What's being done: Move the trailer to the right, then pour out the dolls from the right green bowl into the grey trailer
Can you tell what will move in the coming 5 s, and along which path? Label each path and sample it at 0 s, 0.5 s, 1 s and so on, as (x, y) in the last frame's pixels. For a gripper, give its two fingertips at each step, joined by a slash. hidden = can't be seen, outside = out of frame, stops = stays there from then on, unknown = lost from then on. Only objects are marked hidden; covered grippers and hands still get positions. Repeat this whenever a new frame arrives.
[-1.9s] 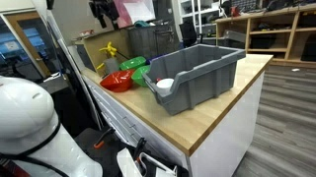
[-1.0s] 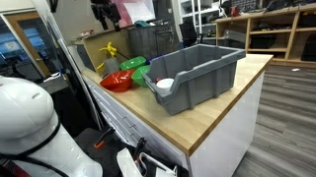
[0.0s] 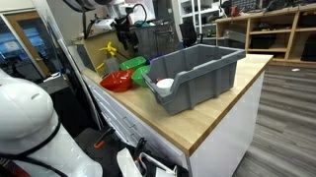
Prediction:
grey plastic bin (trailer): (193, 78) (193, 78) (193, 78) (193, 78) (193, 79) (194, 80) (195, 80) (197, 80) (201, 80) (203, 81) (203, 81)
gripper: (137, 52)/(127, 50) (141, 61)/(135, 59) (146, 62)/(146, 62) (157, 59)/(157, 59) (154, 62)/(154, 62) (154, 56)/(154, 56) (155, 53)/(155, 53) (163, 57)/(163, 57) (174, 54)/(174, 54) (172, 52)/(172, 52) (158, 49)/(158, 49)

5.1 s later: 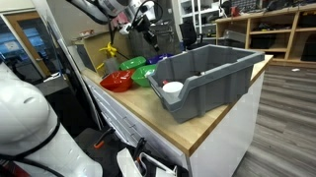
gripper: (158, 50)/(158, 50) (162, 57)/(162, 57) (160, 60)/(160, 60) (157, 60)/(157, 60) (158, 61)/(158, 61) (159, 61)/(159, 61) (160, 60)/(160, 60) (147, 55)/(146, 55) (148, 62)/(146, 61) (155, 67)/(151, 64) (159, 73)/(155, 70)

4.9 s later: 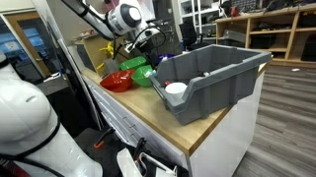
green plastic bowl: (147, 76) (146, 76) (145, 75) (147, 73) (141, 70) (138, 63) (139, 54) (145, 45) (155, 35) (163, 24) (173, 15)
red plastic bowl: (118, 81) (118, 81) (117, 81) (116, 81) (112, 82) stops
dark blue plastic bowl: (163, 61) (164, 61) (165, 60) (169, 59) stops
gripper: (159, 72)/(155, 70) (161, 77)/(157, 74) (160, 77)/(159, 76) (158, 72)/(158, 71) (150, 64)/(150, 64) (146, 57)/(145, 57) (146, 48)/(146, 47) (153, 36)/(153, 36) (163, 24)/(162, 24) (172, 11)/(171, 11) outside

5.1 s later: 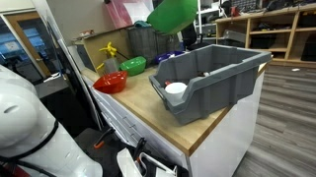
green plastic bowl: (174, 14) (185, 10) (192, 6) (202, 3) (215, 4) (215, 8) (210, 14) (213, 15) (216, 14) (218, 11) (219, 7)

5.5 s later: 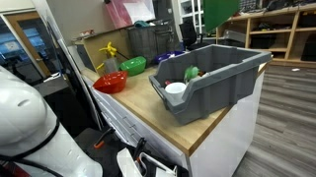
green plastic bowl: (221, 3) (221, 1) (221, 0) (218, 0) (198, 9) (174, 21) (151, 32) (134, 47) (137, 51) (136, 57) (139, 62)
green plush doll: (191, 73) (178, 79) stops
gripper: outside outside outside outside outside outside (173, 1)/(172, 2) (149, 31)/(148, 31) (152, 38)/(151, 38) (149, 48)/(148, 48) (153, 52)/(153, 52)

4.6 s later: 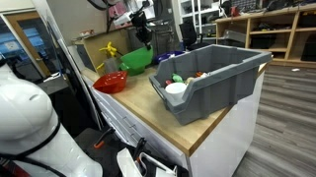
green plastic bowl: (136, 58) (139, 63) (141, 68) (142, 72) stops
gripper: (149, 49)/(149, 49) (153, 54)/(153, 54) (153, 64)/(152, 64) (153, 66)/(152, 66) (152, 68)/(149, 67) (151, 60)/(142, 59) (146, 53)/(136, 53) (140, 46)/(131, 47) (137, 41)/(129, 43) (130, 35)/(122, 39) (127, 23)/(116, 29)

